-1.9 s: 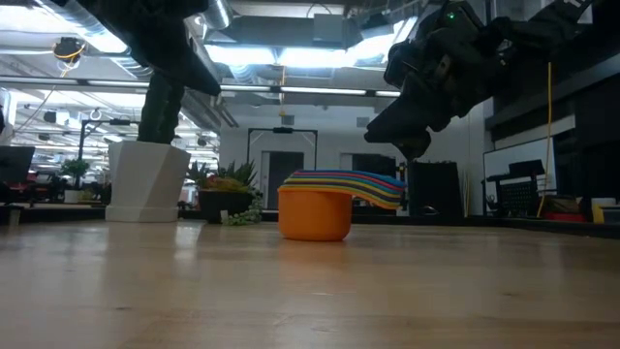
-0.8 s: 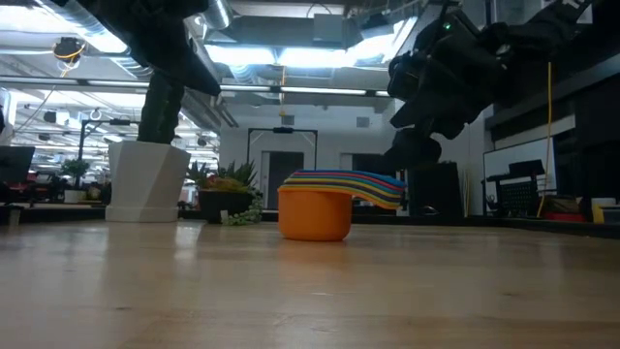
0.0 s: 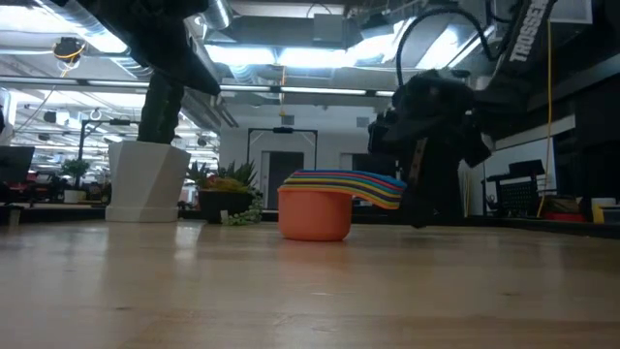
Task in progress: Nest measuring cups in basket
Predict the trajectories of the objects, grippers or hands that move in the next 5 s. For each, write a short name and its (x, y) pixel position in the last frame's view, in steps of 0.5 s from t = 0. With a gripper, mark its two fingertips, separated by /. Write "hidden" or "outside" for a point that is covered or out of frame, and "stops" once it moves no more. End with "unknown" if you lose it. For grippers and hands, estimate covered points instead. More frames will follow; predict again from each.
stack of colorful measuring cups: (332, 201) (325, 201) (324, 201) (323, 201) (327, 186) (331, 172) (384, 105) (528, 21) hidden hidden hidden
robot's right gripper: (381, 158)/(369, 222) (353, 162)/(340, 230) (356, 159)/(337, 231) (350, 165)/(332, 234) (346, 174)/(332, 229) (349, 187)/(345, 207) (410, 77)/(402, 98) outside outside outside outside

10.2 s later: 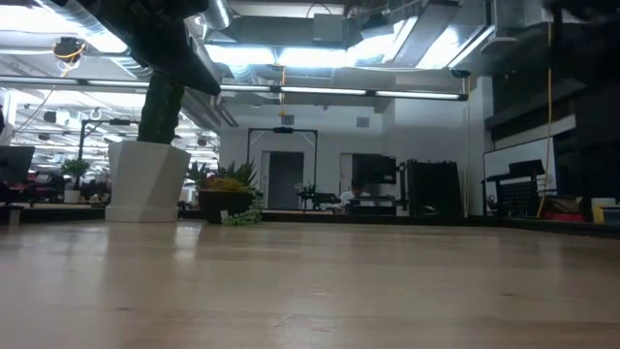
robot's left gripper: (219, 91)/(219, 91) (220, 91)/(219, 90) (246, 47)/(246, 46) (262, 8)/(262, 8) stops
robot's right gripper: outside outside/(614, 29) outside outside outside outside outside outside outside outside outside

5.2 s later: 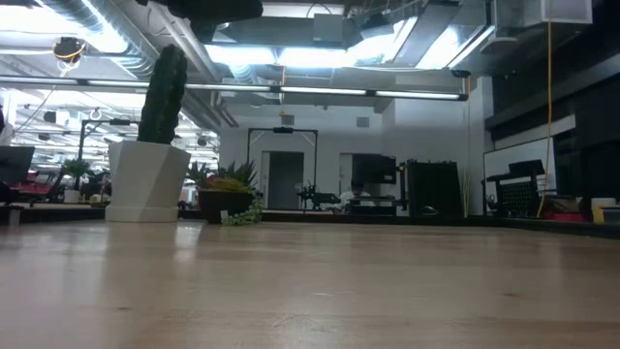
robot's left gripper: (262, 10)/(261, 7) (262, 9)/(261, 7) outside outside (150, 10)/(148, 8) (147, 26)/(147, 26) (153, 30)/(151, 28) (156, 33)/(155, 32) stops
robot's right gripper: outside outside outside outside outside outside outside outside/(536, 7) outside (526, 58)/(504, 69) (509, 87)/(491, 96)

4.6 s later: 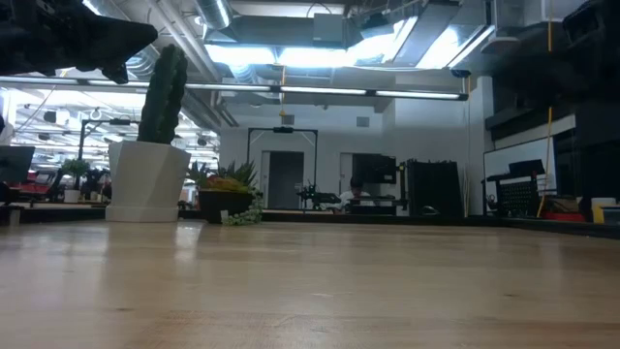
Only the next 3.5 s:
robot's left gripper: (156, 33)/(155, 31) (157, 37)/(155, 36) (158, 66)/(158, 66) (166, 86)/(165, 85) (164, 91)/(162, 90) stops
robot's right gripper: (513, 76)/(496, 85) (508, 87)/(490, 96) (508, 87)/(491, 96) (508, 87)/(491, 96) (495, 99)/(483, 104) stops

